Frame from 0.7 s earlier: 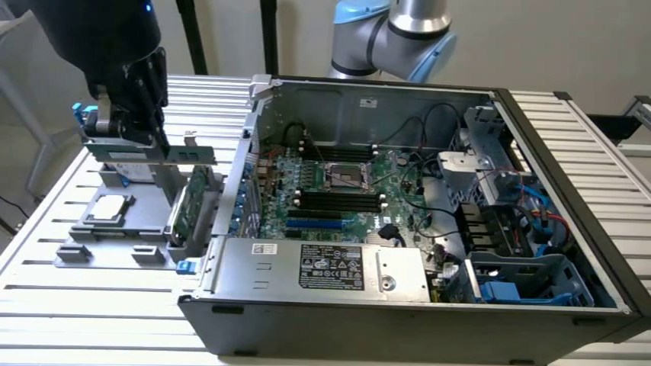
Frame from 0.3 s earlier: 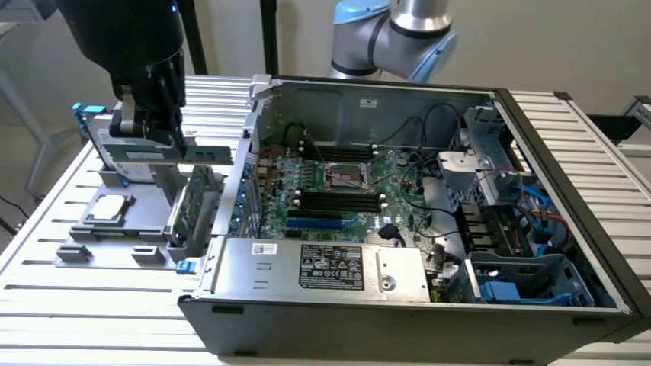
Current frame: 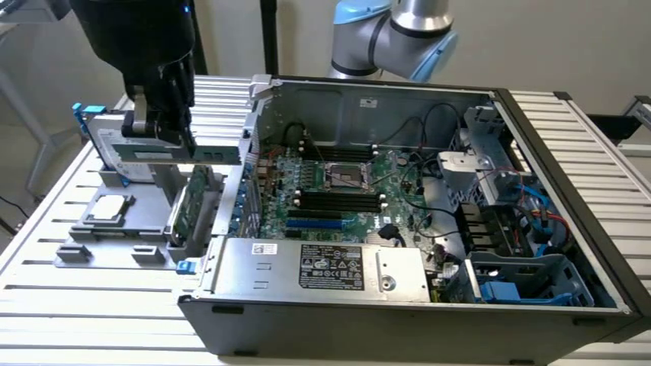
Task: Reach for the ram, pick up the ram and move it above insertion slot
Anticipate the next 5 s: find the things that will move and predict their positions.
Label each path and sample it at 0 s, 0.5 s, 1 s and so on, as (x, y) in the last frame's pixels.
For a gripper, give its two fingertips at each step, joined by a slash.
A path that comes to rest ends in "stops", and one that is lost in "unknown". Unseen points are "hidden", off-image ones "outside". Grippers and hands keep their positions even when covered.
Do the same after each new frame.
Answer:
green RAM stick: (177, 154) (198, 154) (219, 153) (240, 153) (261, 153) (281, 149) (301, 146) (315, 142) (321, 135) (328, 129) (334, 122)
gripper: (195, 153)/(194, 156) (216, 153)/(216, 156) (237, 153)/(237, 156) (258, 153)/(258, 156) (279, 153)/(279, 155) (299, 151)/(300, 154) (318, 149)/(318, 151) (330, 145)/(330, 147) (338, 139)/(338, 141) (343, 132)/(343, 134) (346, 125)/(346, 127)

